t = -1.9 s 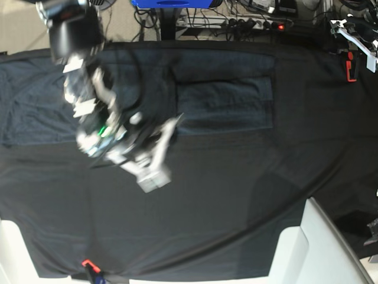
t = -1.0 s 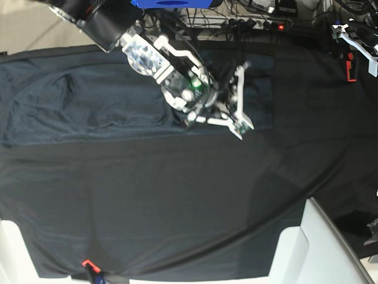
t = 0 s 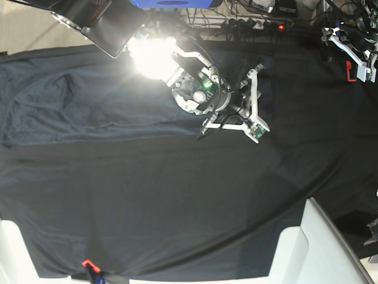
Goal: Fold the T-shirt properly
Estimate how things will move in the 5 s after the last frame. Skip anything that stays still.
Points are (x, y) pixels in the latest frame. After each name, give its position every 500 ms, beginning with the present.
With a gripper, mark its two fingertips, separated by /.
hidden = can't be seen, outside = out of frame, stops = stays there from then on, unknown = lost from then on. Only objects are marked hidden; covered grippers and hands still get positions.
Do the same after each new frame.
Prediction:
dark navy T-shirt: (135, 95) (135, 95) (135, 95) (135, 95) (133, 95) (159, 95) (158, 95) (142, 95) (137, 95) (133, 95) (130, 95)
robot's left gripper: (350, 62)/(325, 60) (335, 71)/(311, 70) (296, 93)/(272, 97) (263, 104)/(241, 106) (249, 98)/(247, 98) (290, 98)/(288, 98) (271, 100)/(269, 99) (216, 105)/(214, 104) (178, 113)/(176, 112) (168, 109)/(166, 109) (157, 109)/(155, 108)
robot's right gripper: (258, 106)/(249, 115) (226, 120)/(208, 132) (157, 99)/(139, 107) (158, 94)/(140, 102) (158, 95)/(140, 103) (135, 105)/(116, 110) (117, 110)/(98, 113) (75, 125)/(57, 122) (70, 122)/(53, 120) stops

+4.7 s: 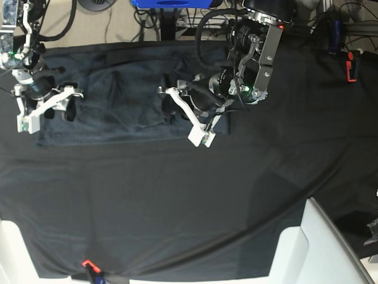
robot's left gripper: (168, 111)/(166, 111) (159, 111)/(153, 110) (151, 118)/(139, 114) (126, 121)/(114, 115) (176, 120)/(176, 120) (180, 110)/(179, 110) (157, 87)/(157, 87) (117, 96)/(117, 96) (161, 97)/(161, 97) (157, 102)/(157, 102) (145, 129)/(145, 129)

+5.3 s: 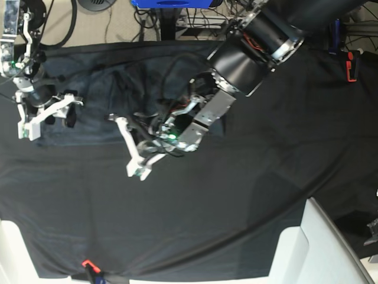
robot's left gripper: (128, 138)/(128, 138) (220, 151)/(220, 151) (315, 101)/(315, 101) (315, 97)/(315, 97) (314, 91)/(314, 91) (314, 92)/(314, 92) (316, 91)/(316, 91) (309, 81)/(309, 81) (319, 76)/(319, 76) stops
robot's right gripper: (70, 129)/(54, 126) (108, 99)/(88, 105) (149, 71)/(128, 81) (146, 70)/(130, 76) (138, 66)/(137, 67) (137, 59)/(136, 60) (128, 72)/(108, 76) (46, 124)/(21, 124) (26, 121)/(11, 110) (46, 106)/(28, 99) (66, 112)/(47, 107)

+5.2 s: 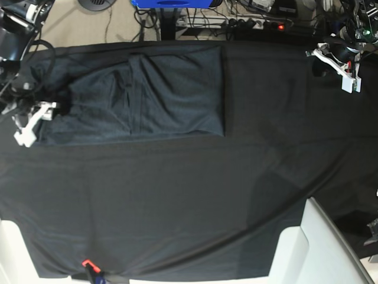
dark navy T-shirt: (130, 95) (141, 94) (153, 94) (168, 93) (176, 93) stops
robot's left gripper: (318, 76)/(318, 76) (317, 74)/(317, 74) (317, 78)/(317, 78) (318, 79)/(318, 79) (318, 79)/(318, 79) (318, 79)/(318, 79) (319, 83)/(319, 83) (319, 86)/(319, 86) (321, 93)/(320, 93) (323, 96)/(323, 96) (343, 84)/(343, 84)
robot's right gripper: (70, 110)/(56, 107) (67, 105)/(66, 105) (94, 118)/(93, 119) (163, 102)/(161, 102) (178, 103)/(176, 103) (189, 109)/(187, 109) (204, 105)/(191, 106) (226, 95)/(207, 100) (247, 107)/(229, 119) (146, 106)/(146, 106) (159, 101)/(158, 101)

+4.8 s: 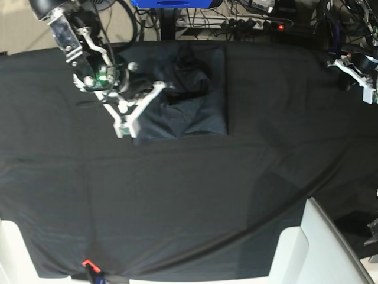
robot's left gripper: (343, 89)/(343, 89) (343, 84)/(342, 84) (341, 84)/(341, 84) (340, 81)/(340, 81) (340, 80)/(340, 80) (343, 81)/(343, 81) (342, 80)/(342, 80) (339, 82)/(339, 82) (279, 100)/(277, 99) (237, 97)/(213, 92) (212, 96)/(199, 94)
robot's right gripper: (150, 103)/(150, 103) (183, 111)/(182, 111) (226, 125)/(226, 125) (169, 84)/(169, 84) (193, 57)/(192, 57) (195, 81)/(195, 81) (203, 76)/(203, 76) (216, 62)/(215, 63) (157, 120)/(157, 121) (138, 106)/(138, 106) (129, 108)/(128, 108)

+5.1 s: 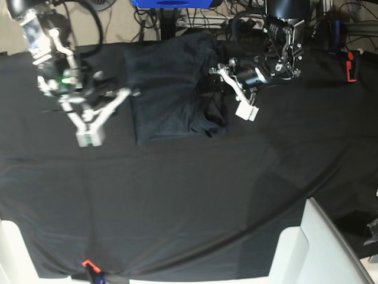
dark navy T-shirt: (176, 88) (194, 89) (200, 100) (181, 98) (175, 97) (175, 97) (176, 102) (176, 106) stops
robot's left gripper: (205, 92)/(202, 91) (219, 101)/(215, 98) (217, 133)/(217, 127) (182, 133)/(183, 128) (162, 131)/(164, 126) (165, 132)/(167, 126) (170, 147)/(176, 126) (170, 159)/(177, 136) (173, 165)/(178, 142) (173, 161)/(175, 138) (170, 169)/(170, 146)
robot's right gripper: (109, 117)/(109, 117) (75, 107)/(75, 107) (86, 100)/(86, 100) (75, 84)/(75, 84) (77, 81)/(77, 81) (77, 80)/(77, 80) (77, 80)/(77, 80) (77, 80)/(77, 80) (78, 80)/(78, 80) (78, 80)/(78, 80) (108, 92)/(108, 92)

